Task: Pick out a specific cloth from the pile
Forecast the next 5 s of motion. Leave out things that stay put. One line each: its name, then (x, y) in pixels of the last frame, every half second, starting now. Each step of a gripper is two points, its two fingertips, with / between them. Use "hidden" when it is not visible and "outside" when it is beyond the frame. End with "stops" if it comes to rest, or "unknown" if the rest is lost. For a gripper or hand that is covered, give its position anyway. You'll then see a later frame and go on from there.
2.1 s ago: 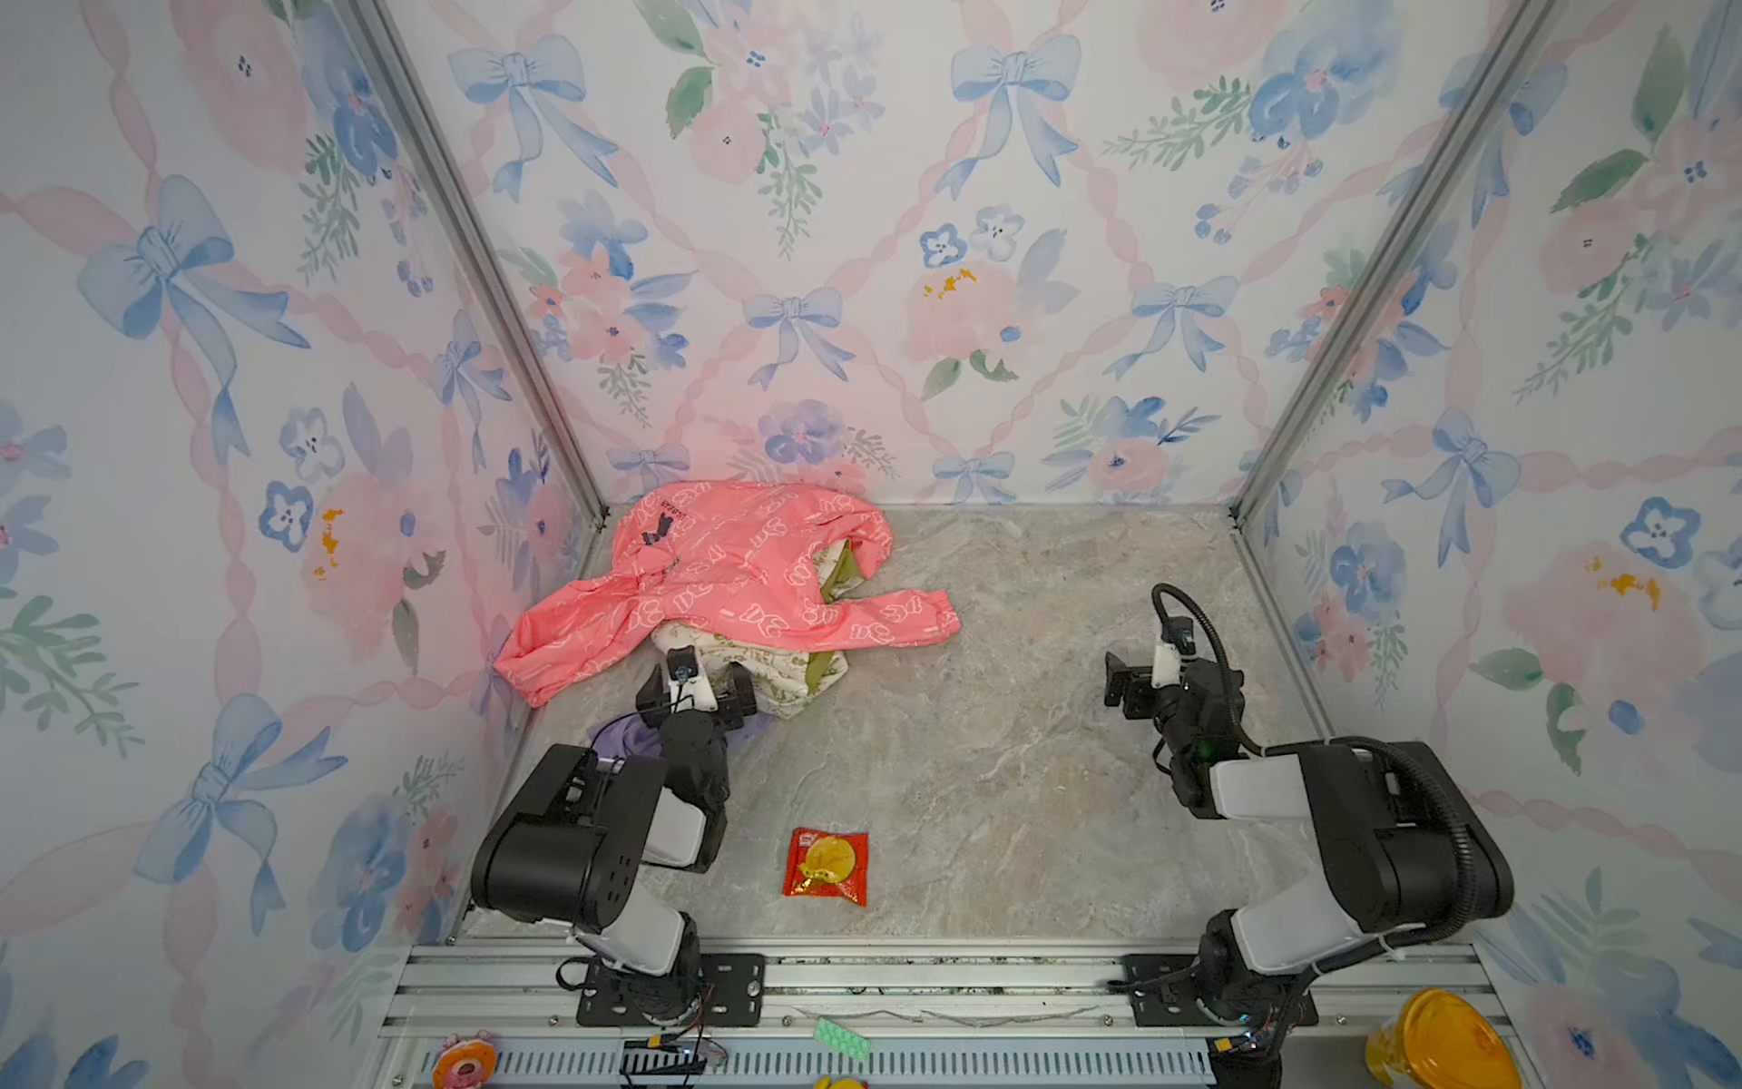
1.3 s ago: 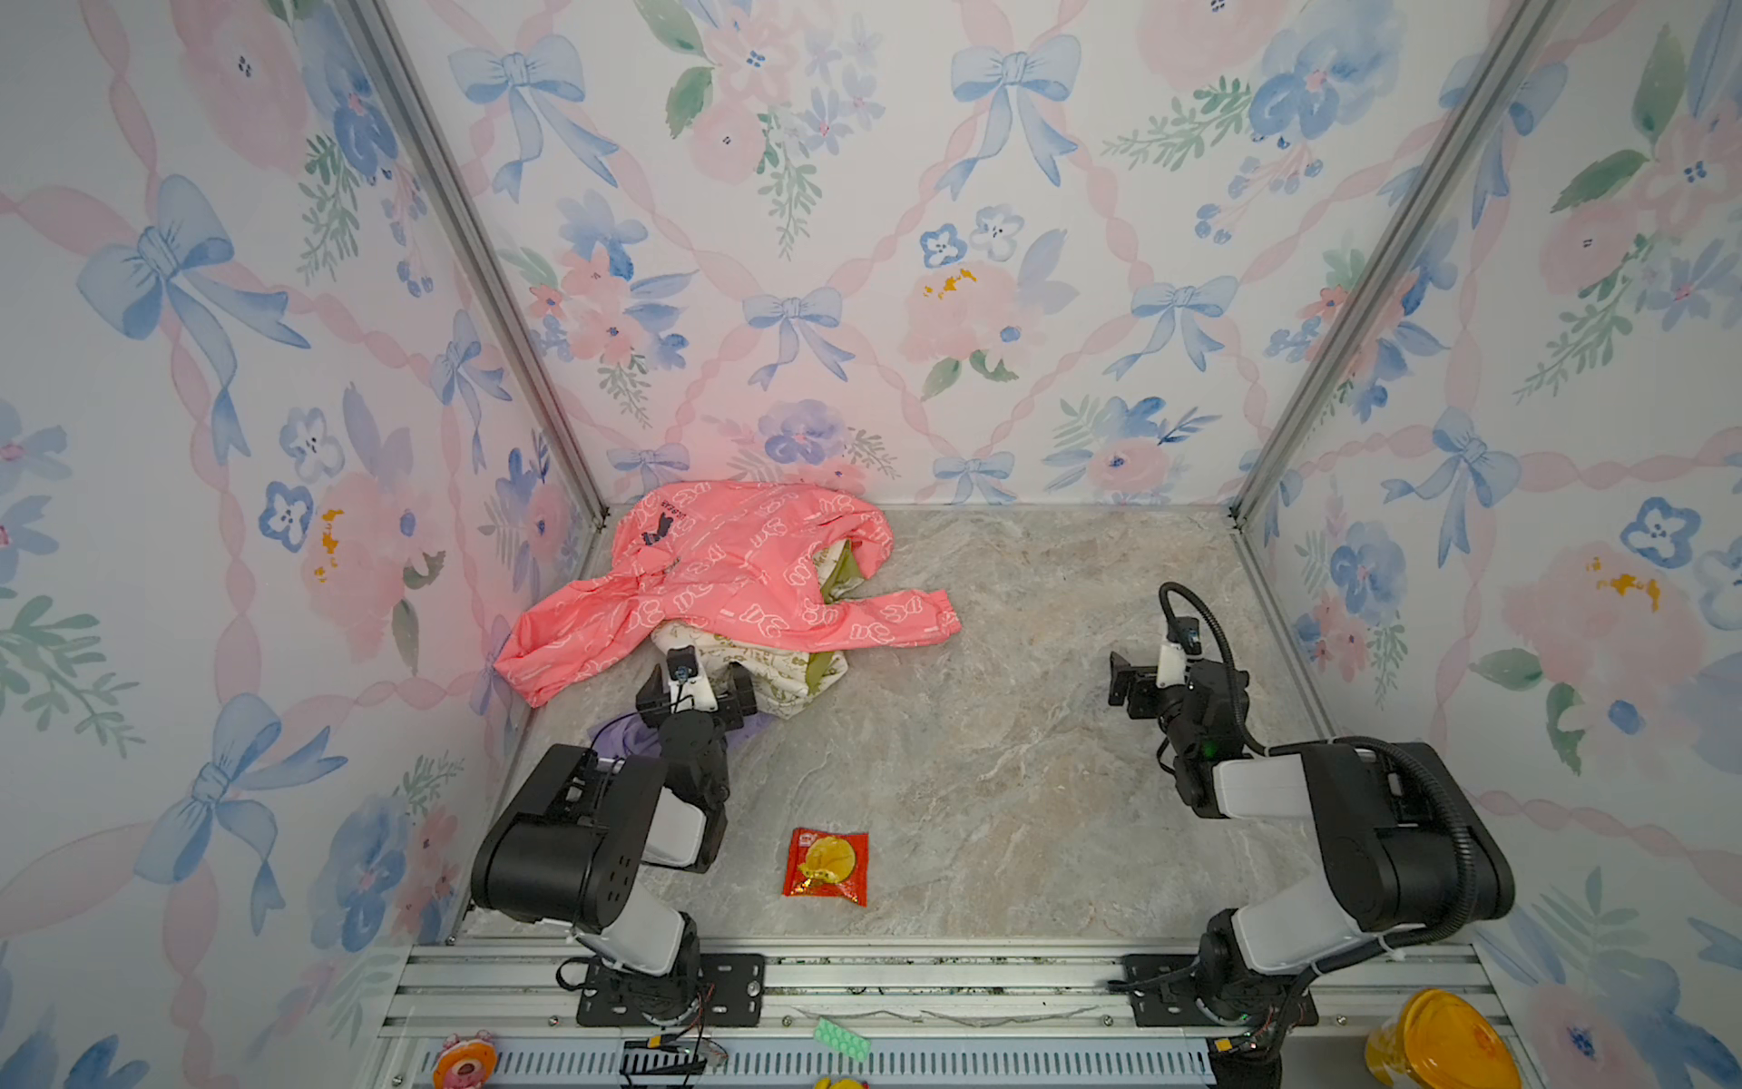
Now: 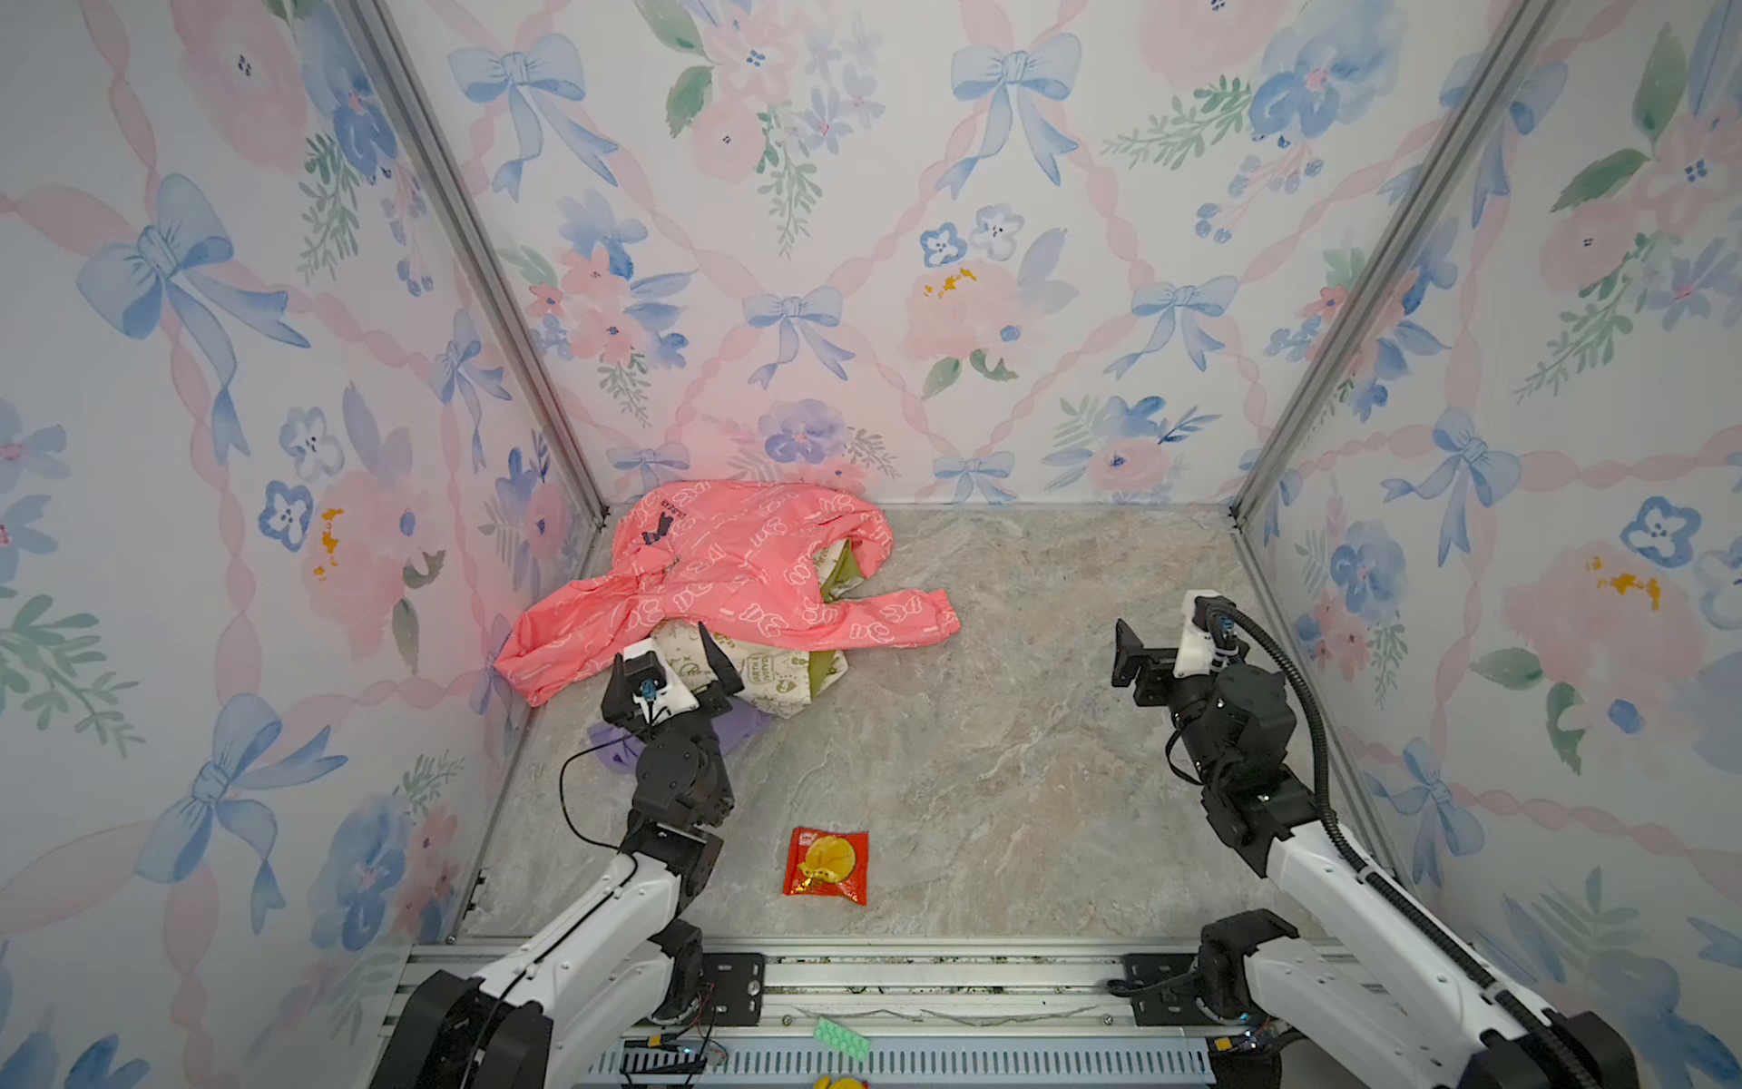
purple cloth: (680, 724) (680, 724) (680, 724) (681, 724) (687, 719) (692, 697) (677, 658) (663, 616) (670, 577) (751, 534) (817, 558)
cream and green printed cloth: (759, 648) (759, 648) (759, 648) (759, 648) (759, 648) (760, 647) (765, 639) (772, 628) (795, 648) (776, 686) (762, 670)
left gripper: (618, 653)/(702, 626) (604, 713)/(672, 670) (641, 741)/(702, 702) (672, 732)/(712, 710) (684, 707)/(702, 700) (667, 660)/(683, 655) (647, 586)/(664, 580) (647, 503)/(664, 497) (659, 403)/(675, 397) (740, 310)/(757, 305) (961, 389)/(977, 389)
right gripper: (1119, 618)/(1214, 610) (991, 683)/(1067, 643) (936, 740)/(997, 688) (923, 748)/(980, 691) (928, 743)/(983, 686) (929, 737)/(986, 683) (931, 735)/(989, 681) (931, 732)/(991, 680) (934, 732)/(991, 678) (939, 727)/(999, 675) (983, 694)/(1056, 662)

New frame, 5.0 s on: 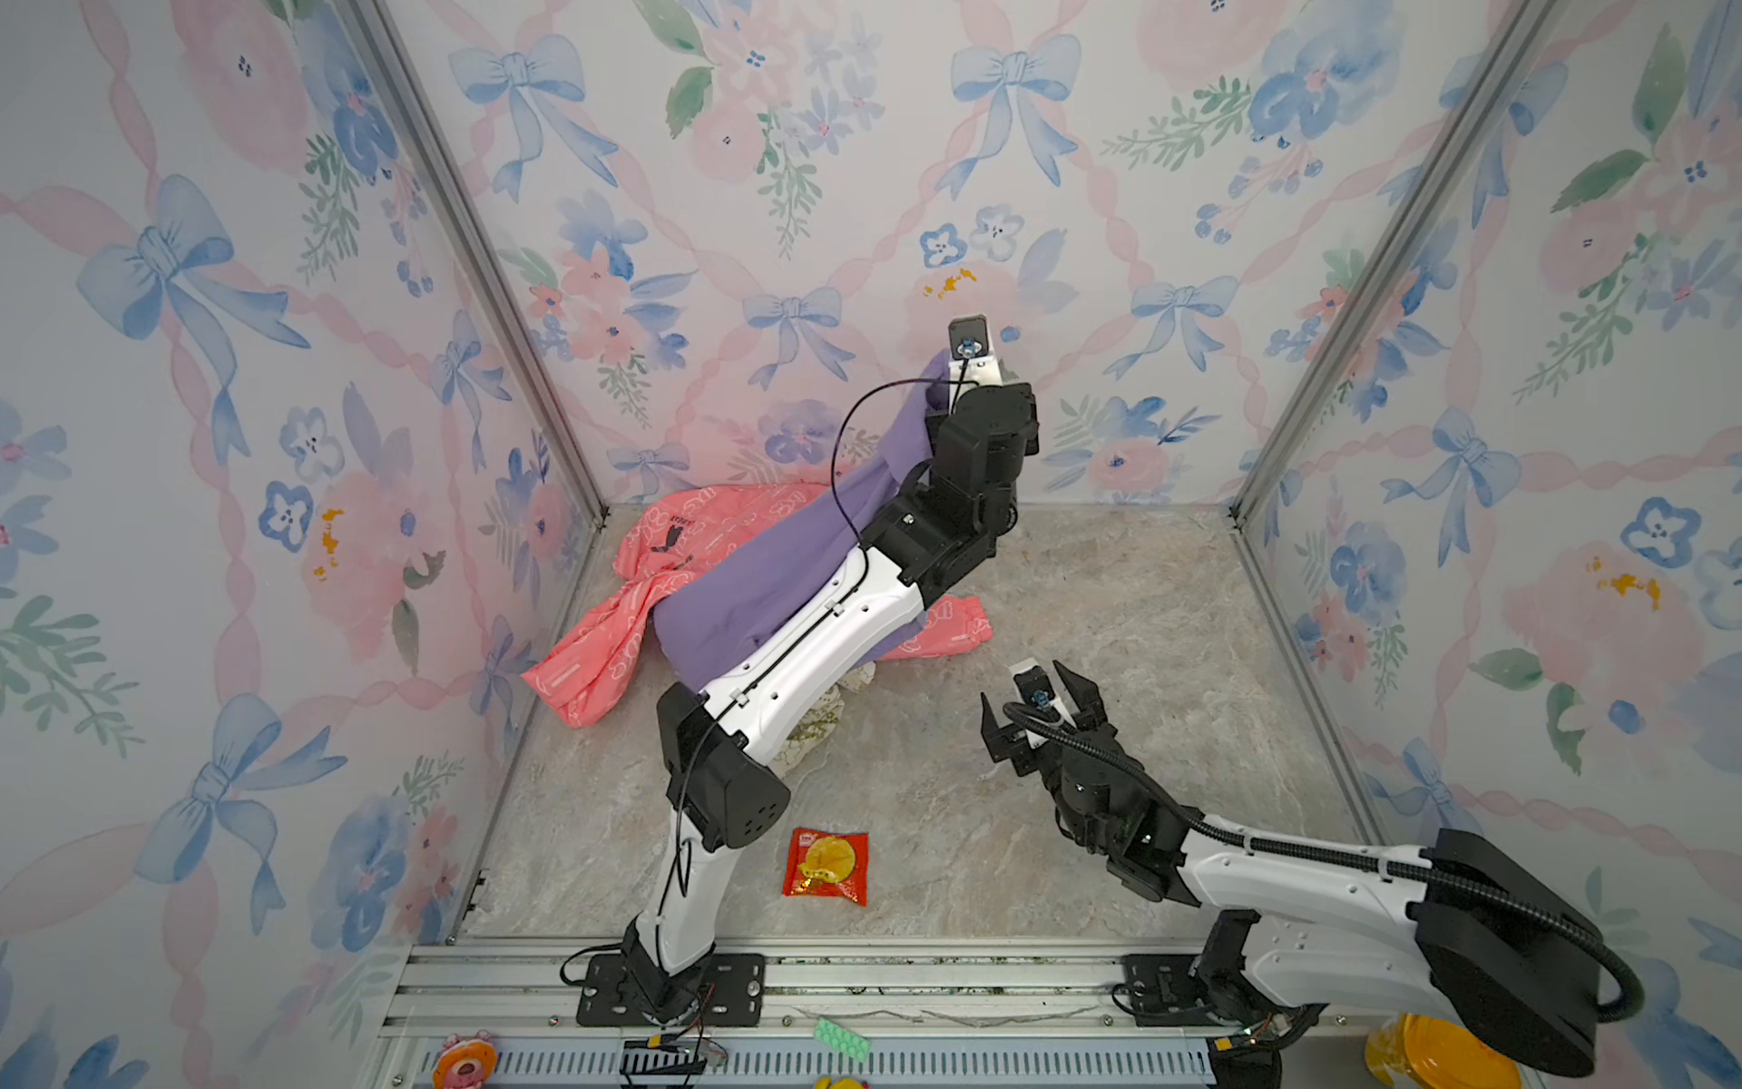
purple cloth: (817, 558) (854, 608) (874, 635) (876, 637) (876, 637) (876, 637) (888, 633) (901, 629) (942, 617) (1025, 610) (1091, 612)
left gripper: (961, 389)/(977, 389) (1034, 507)/(1056, 508) (993, 566)/(1049, 570) (856, 549)/(960, 541) (710, 626)/(808, 604) (777, 631)/(852, 627) (818, 604)/(865, 604) (857, 574)/(876, 577) (912, 511)/(931, 514) (1054, 484)/(1073, 487) (1145, 502)/(1168, 504)
right gripper: (983, 694)/(1056, 662) (1073, 662)/(1158, 660) (1096, 663)/(1183, 676) (1093, 667)/(1180, 677) (1086, 670)/(1173, 675) (1078, 675)/(1165, 675) (1077, 675)/(1164, 675) (1075, 675)/(1162, 675) (1080, 674)/(1164, 676) (1092, 669)/(1178, 679) (1117, 664)/(1199, 687)

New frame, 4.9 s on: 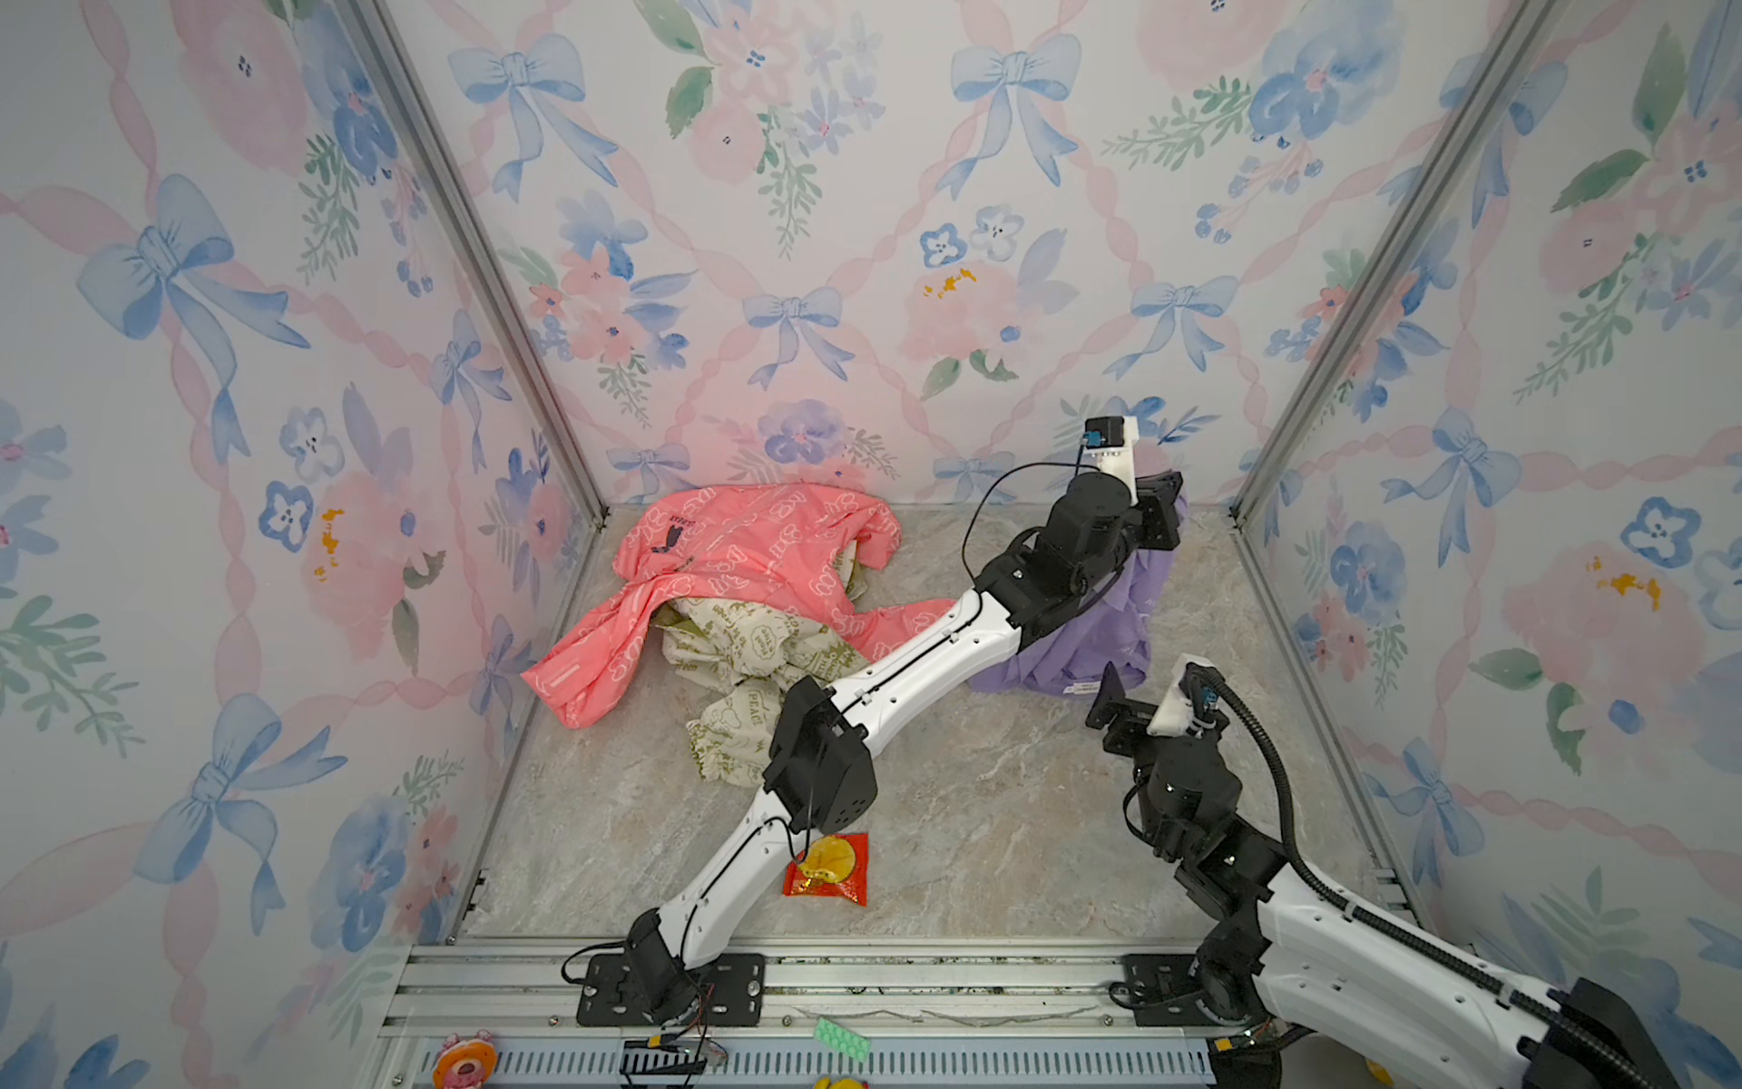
purple cloth: (1086, 607) (1113, 632) (1121, 648) (1121, 648) (1121, 648) (1127, 648) (1146, 647) stops
left gripper: (1146, 487)/(1165, 490) (1143, 561)/(1179, 561) (969, 542)/(1067, 561) (765, 598)/(872, 606) (702, 652)/(816, 655) (676, 678)/(791, 680) (669, 678)/(783, 680) (664, 678)/(778, 674) (666, 676)/(776, 671) (665, 683)/(760, 674) (646, 693)/(730, 677)
right gripper: (1111, 662)/(1195, 683) (1143, 672)/(1217, 702) (1111, 672)/(1187, 686) (1025, 654)/(1093, 648) (998, 659)/(1042, 648) (1003, 658)/(1033, 644) (1076, 621)/(1104, 602) (1179, 571)/(1212, 539) (1234, 582)/(1284, 552) (1215, 669)/(1270, 637) (1156, 710)/(1221, 682)

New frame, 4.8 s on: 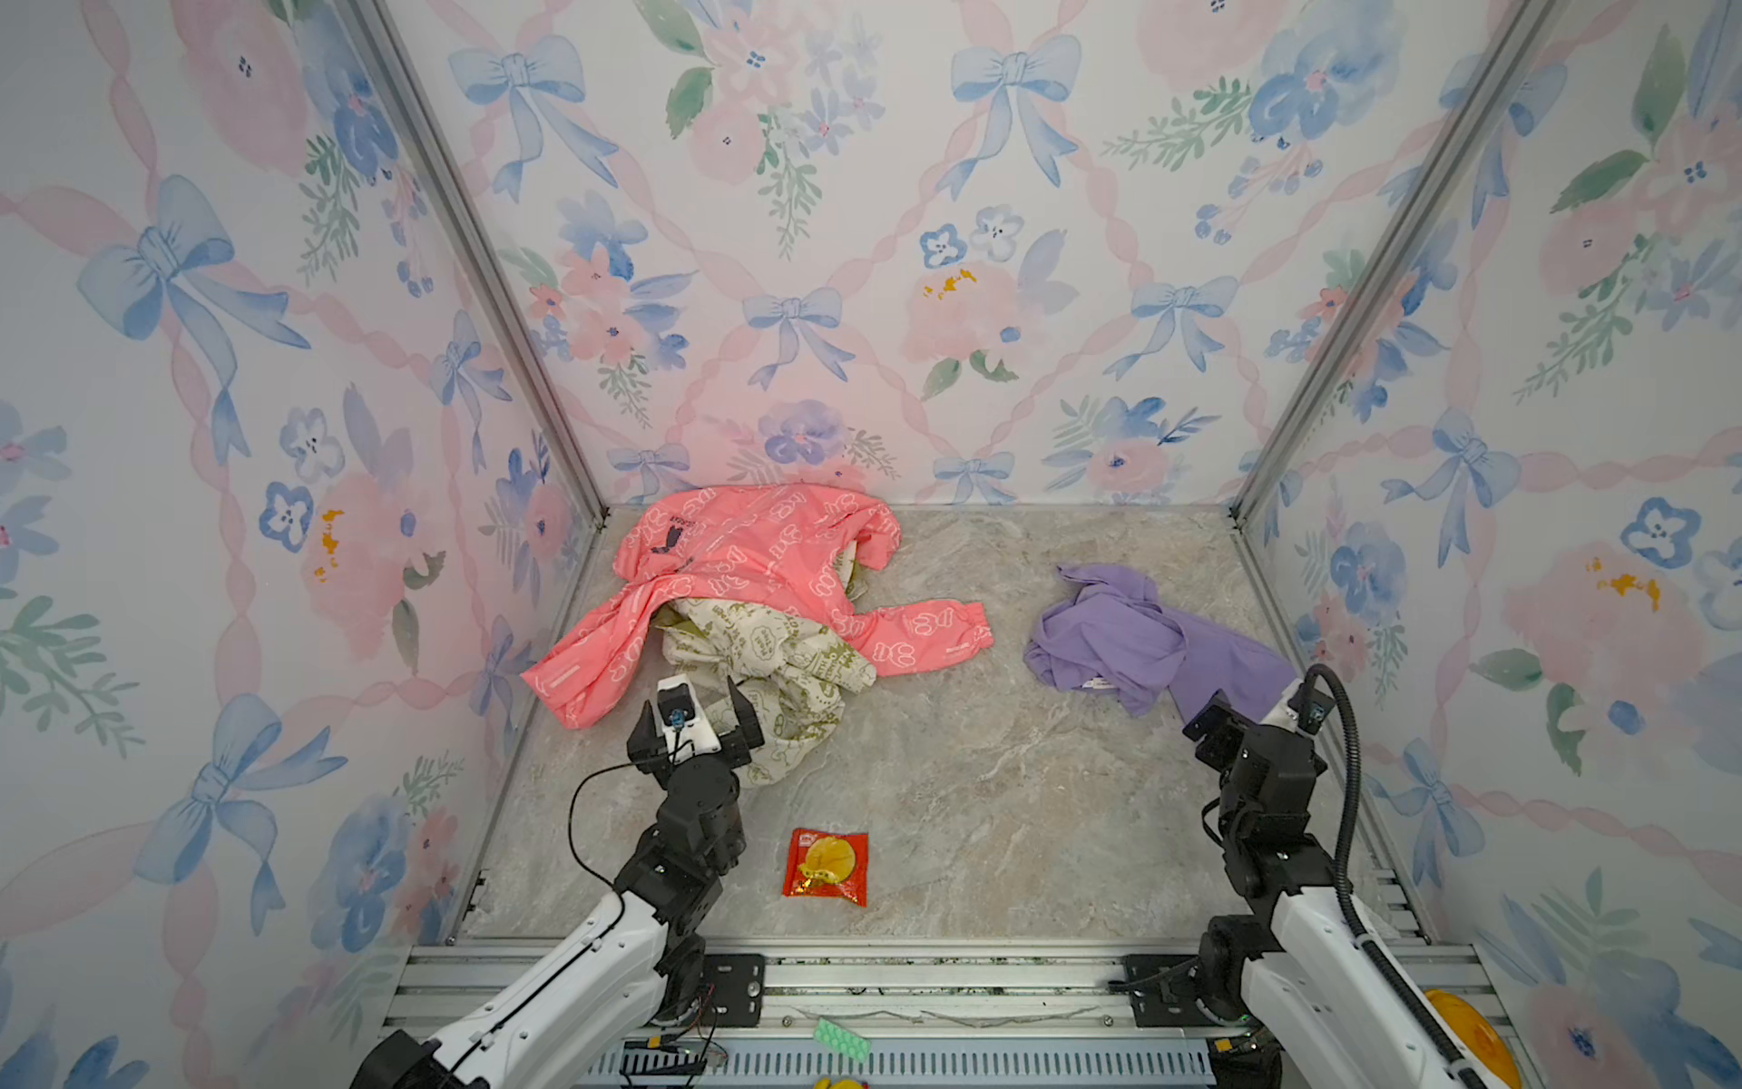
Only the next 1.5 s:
left gripper: (645, 697)/(730, 678) (647, 686)/(730, 676) (658, 661)/(739, 655) (661, 657)/(743, 652)
right gripper: (1187, 724)/(1244, 686) (1109, 690)/(1186, 675) (1107, 661)/(1188, 659) (1115, 651)/(1197, 649)

